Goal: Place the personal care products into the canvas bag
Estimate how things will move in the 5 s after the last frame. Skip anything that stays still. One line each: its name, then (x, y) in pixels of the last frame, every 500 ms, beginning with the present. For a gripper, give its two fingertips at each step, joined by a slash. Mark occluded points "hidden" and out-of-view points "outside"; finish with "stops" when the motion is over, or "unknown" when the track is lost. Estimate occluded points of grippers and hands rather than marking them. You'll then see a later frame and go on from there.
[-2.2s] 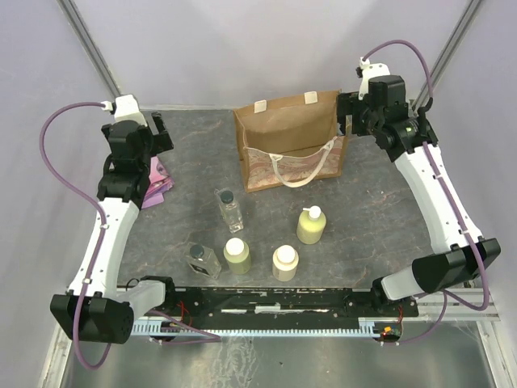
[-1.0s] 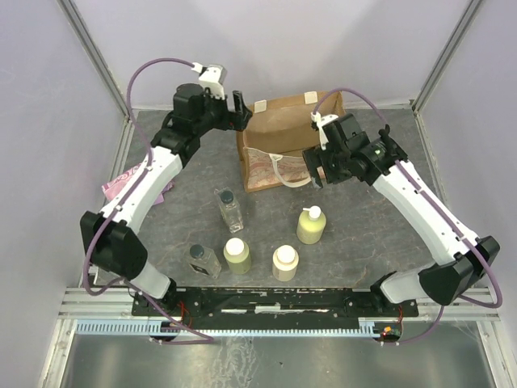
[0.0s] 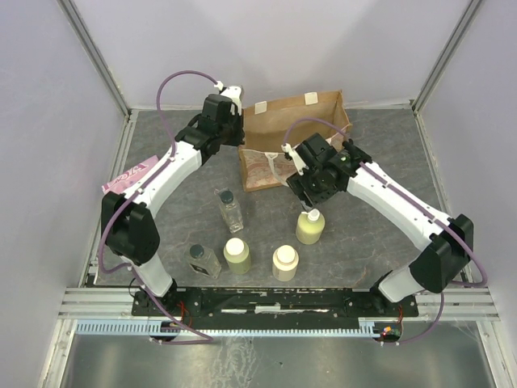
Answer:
yellow pump bottle: (310, 226) (309, 231) (308, 234) (308, 236) (309, 236) (304, 217) (288, 171) (270, 133) (296, 123) (303, 145) (313, 155)
robot's right gripper: (305, 209)/(321, 197) (304, 218)/(319, 206) (304, 225)/(319, 217) (305, 231)/(318, 226) (308, 232)/(317, 229) (306, 215)/(316, 211) (291, 170)/(300, 165) (272, 124)/(281, 118) (301, 113)/(310, 109) (301, 136)/(310, 132) (313, 151)/(321, 148)

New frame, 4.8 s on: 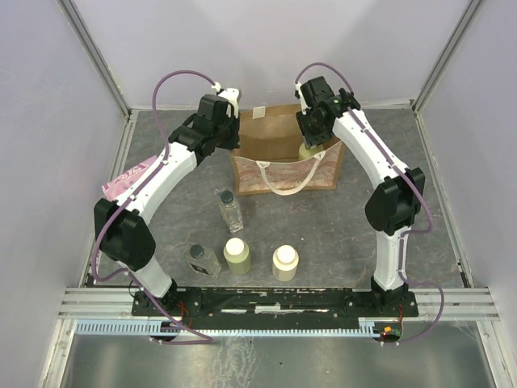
cream bottle with white cap: (285, 264) (285, 264) (285, 264) (285, 264) (285, 264) (285, 264) (285, 264) (285, 264) (284, 264) (289, 254) (295, 183)
robot's right gripper: (309, 146)/(317, 143) (318, 152)/(326, 150) (315, 146)/(334, 142) (307, 142)/(330, 134) (291, 226)/(308, 210) (280, 253)/(296, 236) (273, 267)/(290, 250) (277, 274)/(294, 256) (277, 275)/(291, 257) (282, 269)/(298, 250) (287, 194)/(311, 180)

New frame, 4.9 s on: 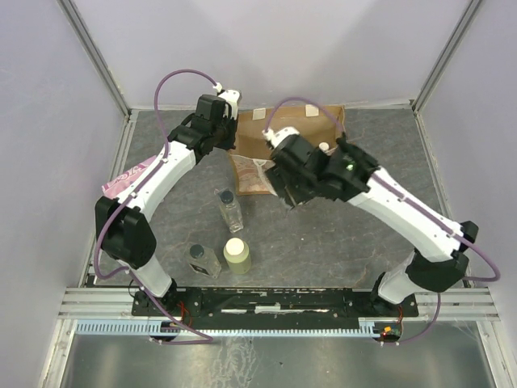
cream bottle with white cap: (295, 189) (294, 135) (290, 128) (292, 145) hidden hidden hidden hidden (301, 164) hidden (301, 164)
robot's right gripper: (285, 200)/(308, 185) (290, 140)/(315, 126) (282, 134)/(302, 125) (286, 151)/(305, 143) (291, 166)/(309, 157) (292, 172)/(310, 162) (295, 177)/(312, 168) (294, 176)/(313, 165) (301, 147)/(327, 136) (279, 176)/(304, 158) (254, 230)/(273, 207)

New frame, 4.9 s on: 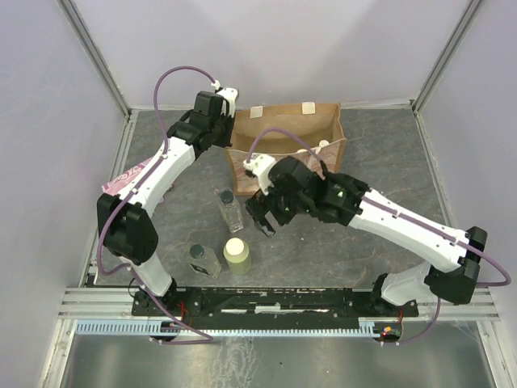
green bottle with white cap: (238, 256) (238, 256) (238, 256) (238, 256) (238, 256) (238, 256) (244, 257) (263, 211) (273, 165) (272, 118) (273, 133)
robot's right gripper: (257, 225)/(276, 203) (232, 252)/(250, 227) (231, 262)/(247, 236) (227, 266)/(242, 240) (230, 269)/(243, 245) (232, 266)/(243, 246) (237, 264)/(249, 245) (256, 213)/(275, 197) (280, 169)/(300, 157) (270, 115)/(290, 105) (268, 130)/(286, 124)

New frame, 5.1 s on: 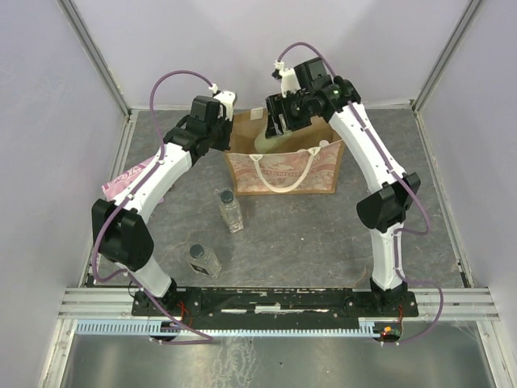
green bottle with white cap: (274, 137) (280, 149) (283, 158) (283, 161) hidden hidden (280, 167) (280, 167) hidden (280, 167) (279, 167)
robot's right gripper: (266, 136)/(284, 130) (267, 153)/(285, 145) (276, 165)/(294, 155) (276, 171)/(293, 162) (277, 177)/(294, 167) (277, 177)/(294, 168) (283, 168)/(304, 155) (289, 163)/(314, 147) (250, 195)/(271, 174) (226, 203)/(247, 186) (216, 215)/(237, 199)

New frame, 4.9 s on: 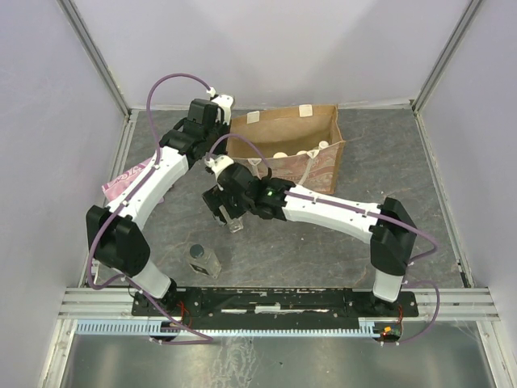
clear bottle with dark cap: (231, 211) (230, 211) (256, 221) (261, 190) (264, 139) (258, 131) (258, 145) (261, 155) hidden hidden hidden
robot's right gripper: (216, 215)/(237, 199) (222, 210)/(235, 200) (246, 218)/(258, 208) (257, 180)/(273, 170) (262, 128)/(278, 118) (252, 116)/(267, 108) (255, 135)/(270, 131) (257, 148)/(271, 145) (252, 157)/(265, 153) (252, 161)/(265, 157) (251, 162)/(265, 158)

